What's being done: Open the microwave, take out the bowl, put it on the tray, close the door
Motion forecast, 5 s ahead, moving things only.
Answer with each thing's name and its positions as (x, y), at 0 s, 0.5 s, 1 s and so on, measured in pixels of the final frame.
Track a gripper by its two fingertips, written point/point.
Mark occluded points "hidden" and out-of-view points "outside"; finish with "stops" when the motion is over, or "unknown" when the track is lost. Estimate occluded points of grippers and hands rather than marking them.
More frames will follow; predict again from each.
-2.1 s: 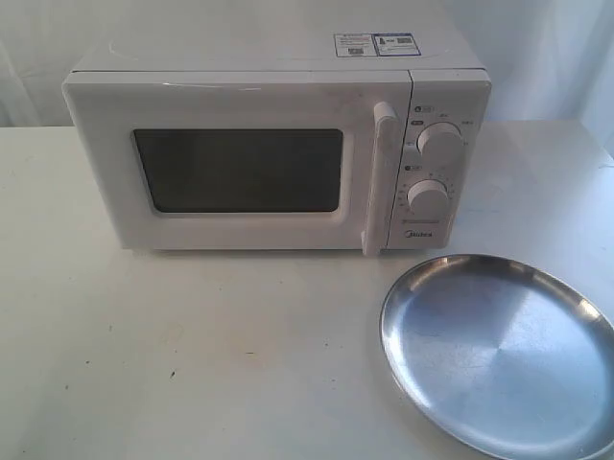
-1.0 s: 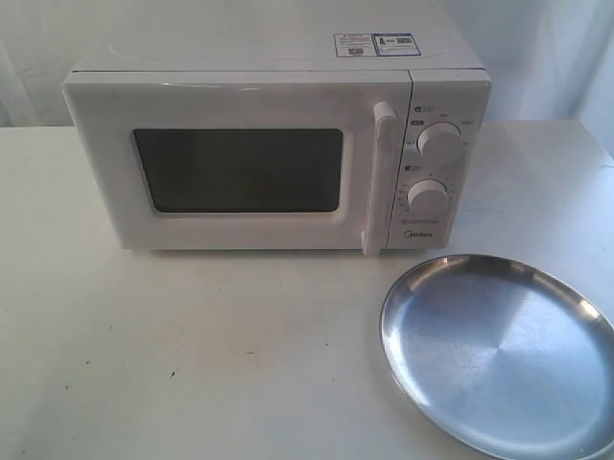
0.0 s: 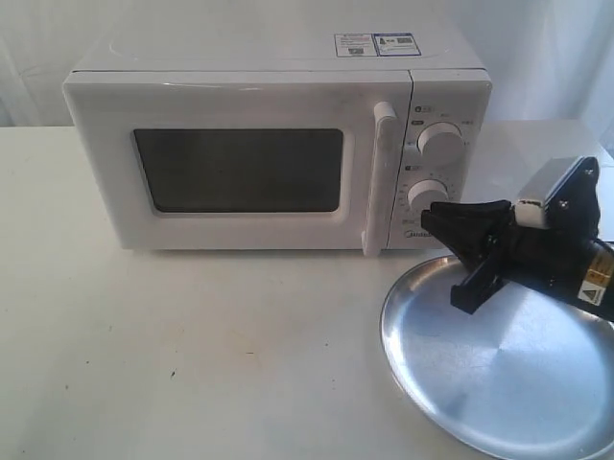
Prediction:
white microwave door: (237, 161) (237, 161) (237, 166) (234, 182) (229, 198) (226, 203) (226, 204) (218, 221) (228, 208) (207, 228) (146, 265)
robot's right gripper: (382, 226)/(389, 216) (311, 220)/(330, 187) (309, 210)/(319, 194) (285, 294)/(286, 280) (257, 349)/(259, 333) (257, 388)/(264, 335) (269, 396)/(284, 329) (287, 418)/(300, 340) (409, 243)/(409, 243) (369, 197)/(369, 197) (261, 316)/(261, 316)

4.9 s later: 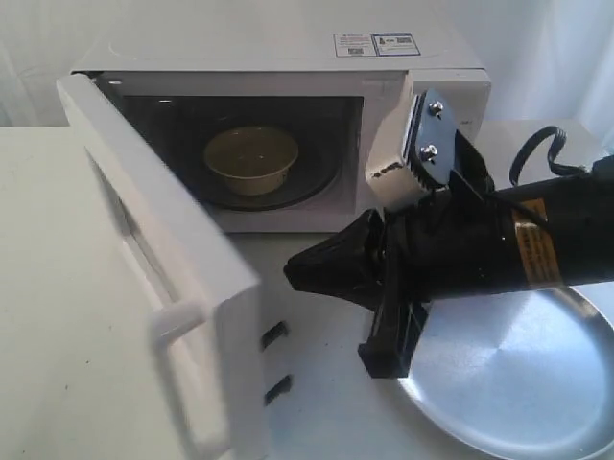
white microwave door: (168, 264) (59, 273) stops
cream bowl: (250, 160) (250, 160) (250, 160) (253, 156) hidden (542, 311) (531, 322) (522, 329) (519, 331) hidden (519, 331)
robot's right gripper: (256, 337)/(256, 336) (230, 220)/(230, 220) (168, 219)/(182, 168) (166, 224)/(174, 192) (184, 277)/(187, 273) (449, 356)/(453, 352) (435, 367)/(438, 364) (431, 364)/(442, 354) (379, 321)/(401, 305) (88, 363)/(89, 363) outside

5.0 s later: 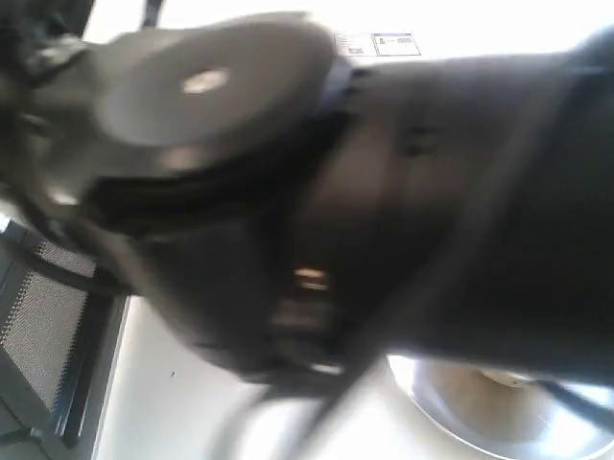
white microwave door: (58, 273) (58, 273) (127, 231) (196, 189) (232, 177) (220, 209) (226, 192) (237, 161) stops
robot's right gripper: outside outside outside (98, 129)/(98, 129) (181, 37)/(181, 37) (161, 173)/(161, 173) (285, 54)/(285, 54) outside (401, 243)/(401, 243) (554, 242)/(554, 242) outside

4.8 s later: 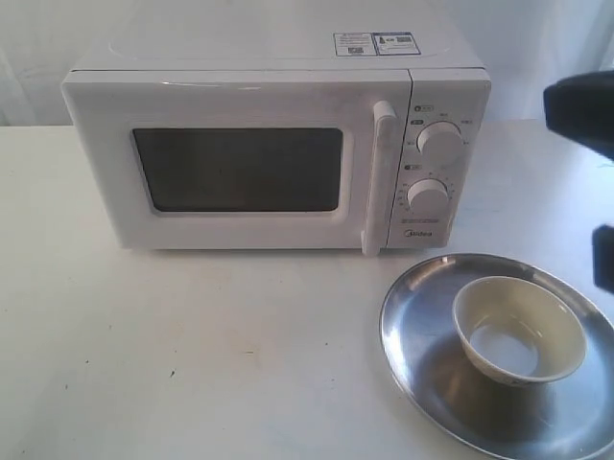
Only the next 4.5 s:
robot's right gripper: (579, 145)/(579, 145) outside outside outside outside outside outside stops

